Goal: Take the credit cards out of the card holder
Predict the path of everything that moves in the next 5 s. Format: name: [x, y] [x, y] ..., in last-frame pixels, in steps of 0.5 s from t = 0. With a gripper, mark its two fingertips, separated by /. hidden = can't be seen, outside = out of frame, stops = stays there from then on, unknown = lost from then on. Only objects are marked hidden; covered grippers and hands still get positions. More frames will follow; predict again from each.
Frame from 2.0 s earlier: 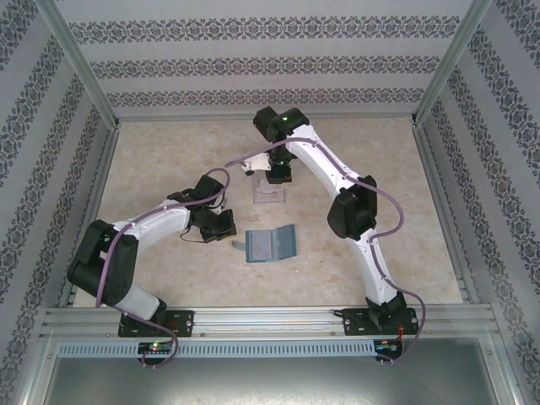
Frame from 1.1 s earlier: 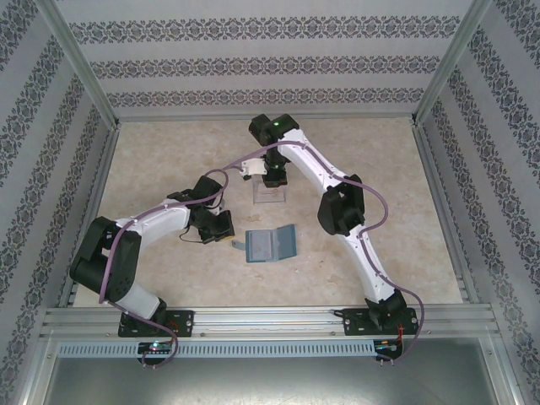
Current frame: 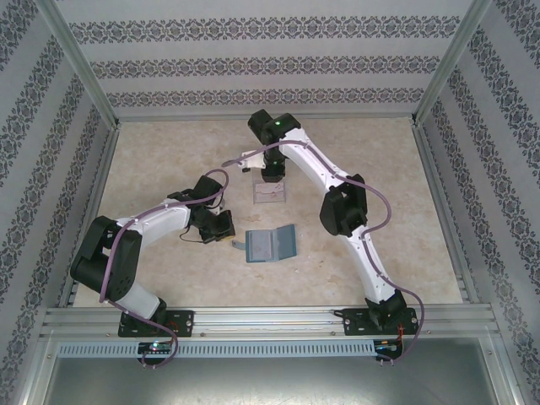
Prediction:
robot's left gripper: [232, 236]/[232, 235] [235, 227]/[236, 227] [242, 223]/[242, 223] [251, 231]/[251, 231] [248, 236]/[248, 236] [245, 242]/[245, 242] stops
robot's right gripper: [272, 179]/[272, 174] [267, 177]/[271, 174] [269, 198]/[271, 198] [270, 218]/[273, 218] [265, 230]/[269, 231] [259, 239]/[263, 240] [255, 243]/[261, 244] [259, 244]/[270, 245] [257, 244]/[276, 245] [262, 244]/[281, 244] [268, 243]/[278, 243]

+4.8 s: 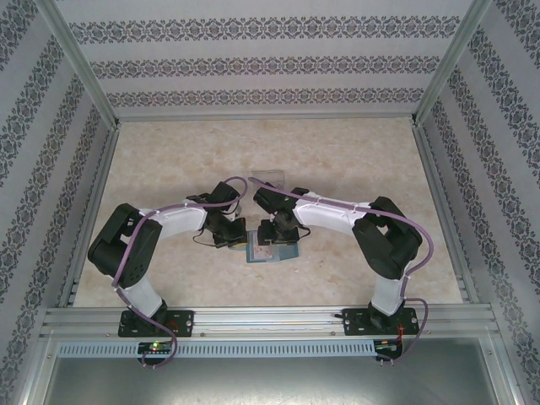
robot's left gripper: [245, 243]/[245, 243] [246, 243]/[246, 243] [246, 242]/[246, 242] [245, 243]/[246, 243] [250, 235]/[250, 235] [261, 242]/[261, 242] stops
robot's right gripper: [265, 243]/[280, 243] [272, 242]/[278, 242] [282, 241]/[285, 240] [290, 241]/[299, 240] [287, 235]/[298, 234] [271, 234]/[275, 235] [267, 237]/[271, 238] [266, 239]/[272, 240] [269, 239]/[275, 241] [273, 238]/[279, 239] [273, 240]/[278, 241]

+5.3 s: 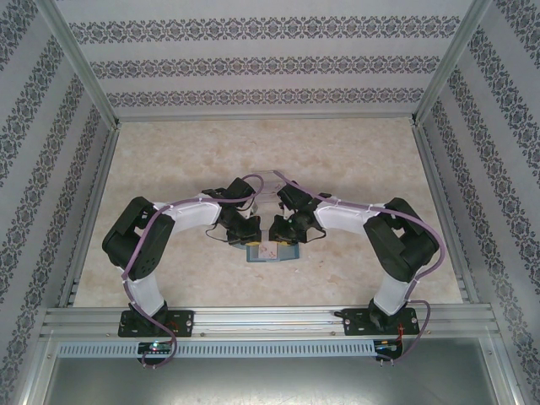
white patterned card: [268, 245] [272, 244] [275, 244] [278, 244] [280, 244] [281, 244] [281, 246] [279, 245] [279, 241] [280, 227] [279, 214]
robot's left gripper: [259, 243]/[259, 243] [259, 243]/[259, 243] [259, 243]/[259, 243] [259, 243]/[259, 243] [259, 243]/[259, 243] [259, 243]/[259, 243] [259, 243]/[259, 243] [259, 243]/[259, 243] [256, 241]/[256, 241] [253, 236]/[253, 236] [243, 239]/[243, 239]
robot's right gripper: [272, 241]/[278, 242] [273, 241]/[276, 242] [279, 239]/[280, 240] [287, 238]/[287, 238] [286, 236]/[287, 236] [281, 240]/[284, 241] [281, 243]/[285, 243] [279, 244]/[281, 244] [281, 239]/[281, 240] [281, 224]/[281, 224] [277, 211]/[277, 211]

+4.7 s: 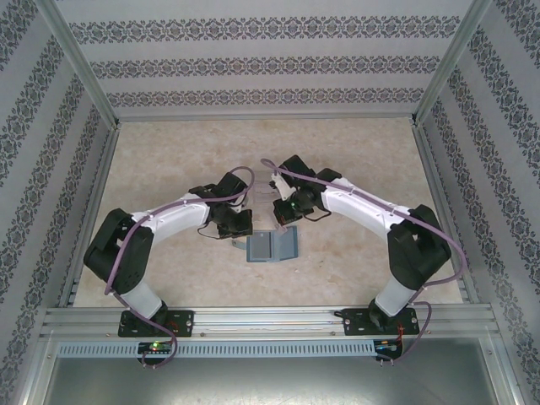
white patterned card: [280, 222] [278, 209] [275, 196] [271, 189] stops
robot's left gripper: [249, 234]/[250, 234] [240, 241]/[240, 241] [234, 245]/[234, 245] [230, 244]/[230, 244] [226, 243]/[226, 243] [225, 243]/[225, 243] [224, 243]/[224, 243] [225, 242]/[225, 242] [229, 235]/[229, 235] [240, 226]/[240, 226] [250, 232]/[250, 232]
robot's right gripper: [279, 218]/[279, 218] [277, 204]/[277, 204] [277, 194]/[277, 193] [272, 184]/[272, 184] [270, 184]/[270, 184] [272, 191]/[272, 190] [272, 187]/[271, 182] [271, 182]/[273, 175] [265, 190]/[270, 186] [265, 199]/[270, 199] [264, 221]/[267, 222]

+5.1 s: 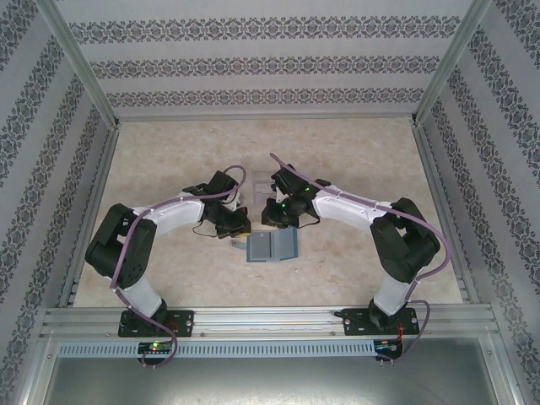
robot's right gripper: [264, 223]/[267, 224] [263, 229]/[265, 230] [259, 238]/[263, 239] [259, 242]/[263, 243] [259, 244]/[265, 245] [261, 244]/[270, 246] [259, 244]/[273, 245] [259, 244]/[274, 245] [263, 245]/[273, 246] [268, 245]/[273, 245] [270, 242]/[274, 243]

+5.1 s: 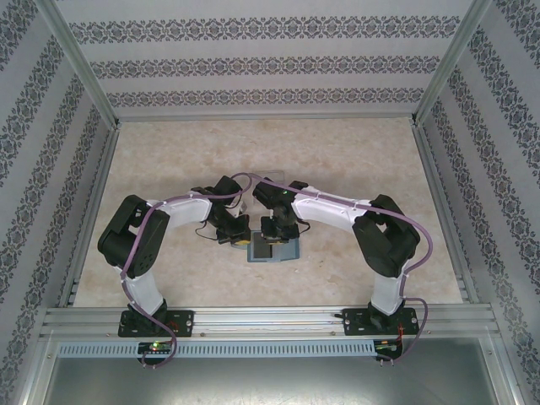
robot's left gripper: [249, 242]/[249, 242] [249, 242]/[249, 242] [249, 242]/[249, 242] [249, 242]/[249, 242] [248, 242]/[249, 242] [251, 236]/[252, 236] [260, 240]/[260, 240] stops
robot's right gripper: [272, 242]/[275, 242] [277, 241]/[278, 241] [284, 240]/[286, 240] [289, 243]/[298, 242] [296, 245]/[303, 244] [294, 241]/[301, 241] [278, 241]/[283, 241] [270, 240]/[273, 240] stops

